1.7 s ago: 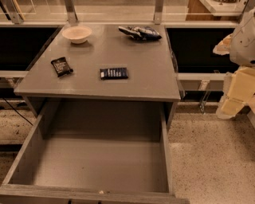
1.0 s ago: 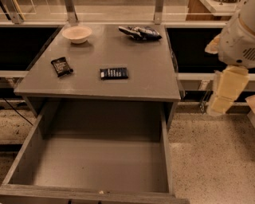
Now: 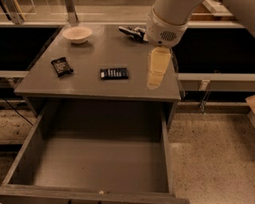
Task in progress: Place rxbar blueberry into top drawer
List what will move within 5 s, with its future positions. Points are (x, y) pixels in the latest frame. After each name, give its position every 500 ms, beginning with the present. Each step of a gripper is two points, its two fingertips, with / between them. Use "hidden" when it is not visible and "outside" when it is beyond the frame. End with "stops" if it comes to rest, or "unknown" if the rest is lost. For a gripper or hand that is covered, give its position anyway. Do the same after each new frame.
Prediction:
robot gripper: (153, 87)/(146, 40) (138, 87)/(132, 44) (129, 84)/(124, 45) (123, 81)/(118, 45) (112, 77)/(109, 45) (112, 78)/(109, 47) (113, 81)/(111, 52) (115, 84)/(112, 56) stops

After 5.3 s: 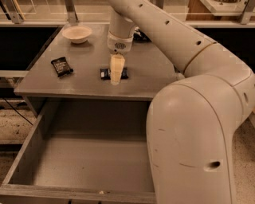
robot gripper: (114, 84)/(112, 57) (115, 84)/(112, 57) (114, 84)/(112, 58) (113, 84)/(111, 60) (112, 85)/(110, 61) (111, 86)/(110, 61) (111, 87)/(110, 61) (110, 85)/(109, 67) (109, 81)/(110, 71) (109, 81)/(110, 71) (111, 76)/(112, 67)

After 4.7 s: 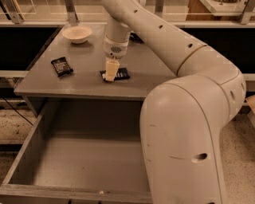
dark blue rxbar blueberry: (115, 75) (118, 68) (128, 63) (142, 58) (154, 63) (158, 69) (153, 79) (152, 93) (151, 103) (151, 114) (147, 127)
robot gripper: (109, 81)/(110, 71) (112, 74)/(113, 64) (122, 69)/(122, 58) (134, 66)/(135, 53) (147, 71)/(146, 56) (151, 77)/(150, 62) (147, 88)/(146, 73) (147, 103)/(146, 87) (147, 114)/(145, 98) (146, 124)/(144, 109) (142, 137)/(140, 122)

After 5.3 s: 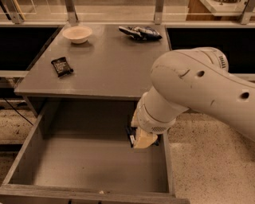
dark blue rxbar blueberry: (143, 136) (140, 138) (131, 141) (126, 143) (124, 147) (122, 154) (120, 158) (120, 159) (120, 160) (120, 161) (117, 163)
robot gripper: (139, 147)/(137, 132) (136, 149)/(134, 134) (127, 151)/(126, 137) (123, 153)/(121, 140) (121, 156)/(119, 143) (119, 162)/(118, 150) (118, 166)/(116, 154) (117, 167)/(116, 155) (117, 168)/(116, 156) (115, 170)/(114, 158) (112, 173)/(111, 161)

